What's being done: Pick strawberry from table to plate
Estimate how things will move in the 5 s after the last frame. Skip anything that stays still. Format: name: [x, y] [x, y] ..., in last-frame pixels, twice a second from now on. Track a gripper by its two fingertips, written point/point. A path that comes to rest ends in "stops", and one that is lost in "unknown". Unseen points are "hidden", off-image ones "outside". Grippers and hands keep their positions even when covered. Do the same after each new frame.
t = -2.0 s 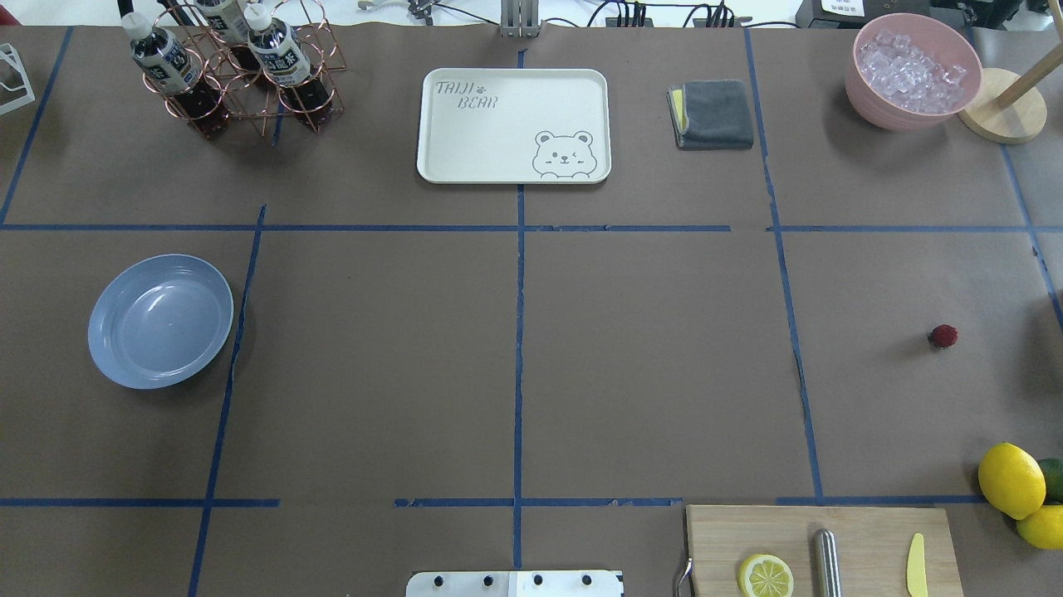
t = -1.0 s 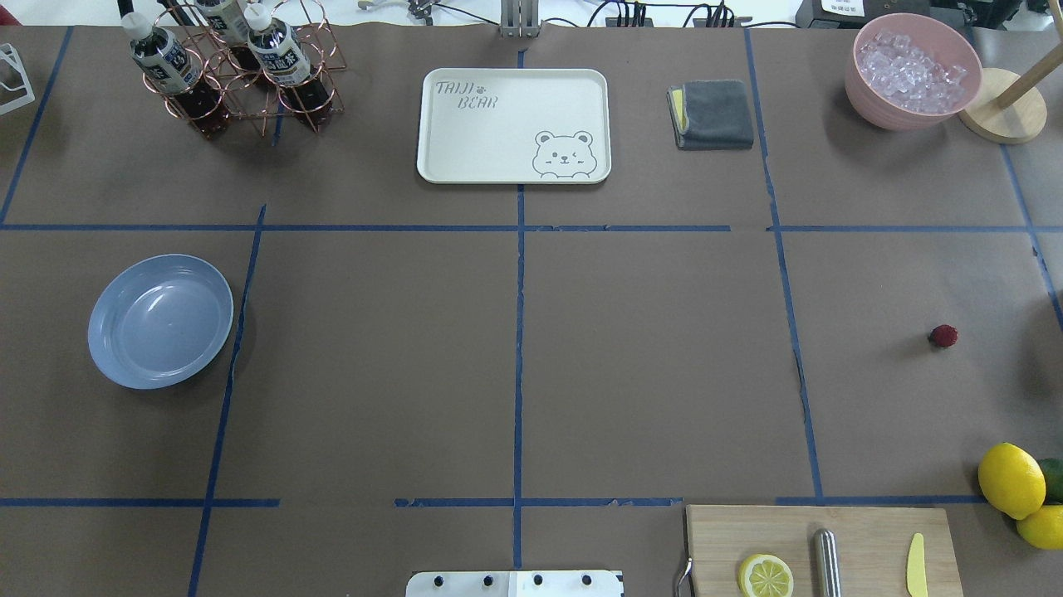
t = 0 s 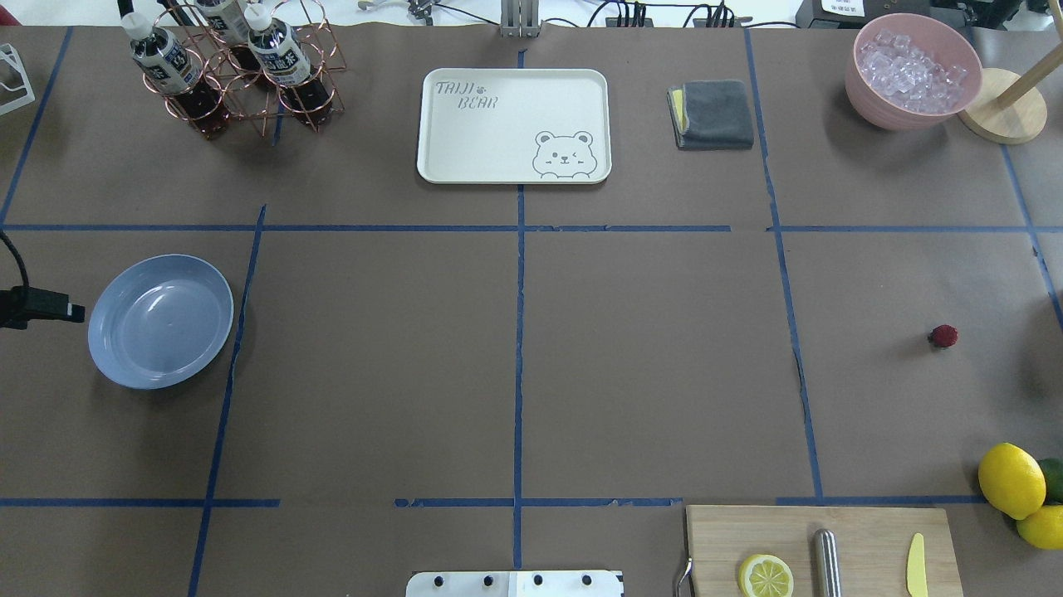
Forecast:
blue plate: [161, 320] [161, 320] [163, 319] [170, 316] [177, 312] [289, 252] [443, 248] [516, 313] [515, 334] stops
robot's left gripper: [25, 320]/[78, 314] [76, 320]/[122, 315] [93, 316]/[128, 313] [108, 316]/[113, 315] [112, 315]/[115, 314] [207, 259]/[210, 258] [389, 278]/[391, 276] [452, 342]/[454, 340] [448, 361]/[452, 359] [423, 361]/[464, 336] [389, 312]/[446, 278]
robot's right gripper: outside outside outside outside outside outside outside [1032, 195]/outside [1014, 223]/outside [1000, 249]/outside [959, 300]/[1023, 297]

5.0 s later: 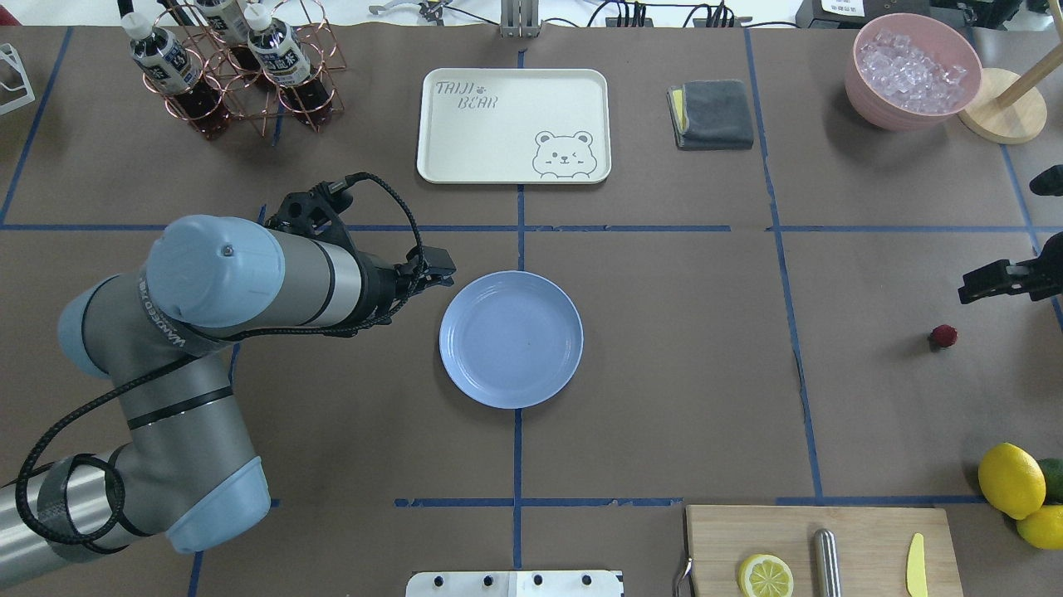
red strawberry: [943, 337] [943, 337] [943, 337] [943, 337] [943, 337] [943, 337] [900, 305] [802, 271] [650, 279] [564, 313] [511, 336]
robot's left gripper: [390, 315]/[447, 280] [385, 303]/[442, 269] [384, 302]/[441, 268] [385, 302]/[442, 267] [387, 301]/[444, 266] [387, 301]/[444, 265] [380, 294]/[438, 259] [312, 238]/[375, 212] [246, 216]/[316, 206] [157, 189]/[229, 194] [110, 173]/[183, 185]
robot's right gripper: [962, 296]/[1027, 294] [929, 321]/[988, 319] [921, 326]/[978, 324] [915, 324]/[966, 323] [922, 330]/[964, 329] [929, 331]/[950, 331] [911, 314]/[930, 313] [780, 253]/[802, 254] [603, 275]/[626, 277] [517, 324]/[539, 325] [497, 330]/[518, 331]

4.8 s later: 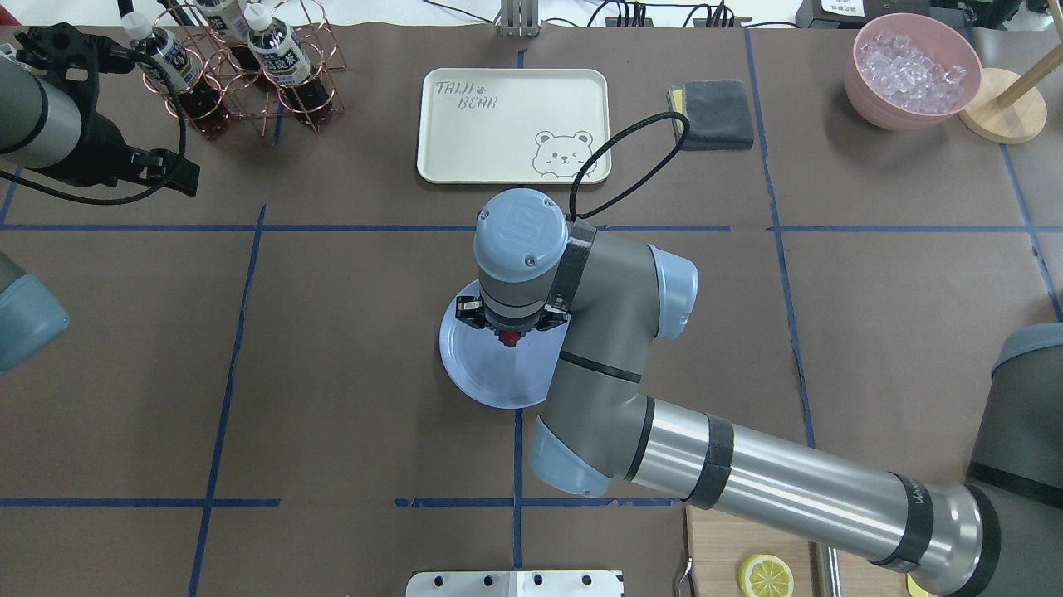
robot's left gripper: [119, 179]/[192, 188] [81, 158]/[155, 174] [38, 136]/[114, 157] [5, 118]/[81, 142] outside outside outside outside outside outside outside
robot's right gripper: [499, 329]/[521, 330] [498, 331]/[519, 332] [502, 332]/[523, 333] [488, 329]/[532, 330] [499, 286]/[565, 290] [628, 240]/[696, 232] [821, 210]/[891, 192] [1004, 236]/outside outside outside outside

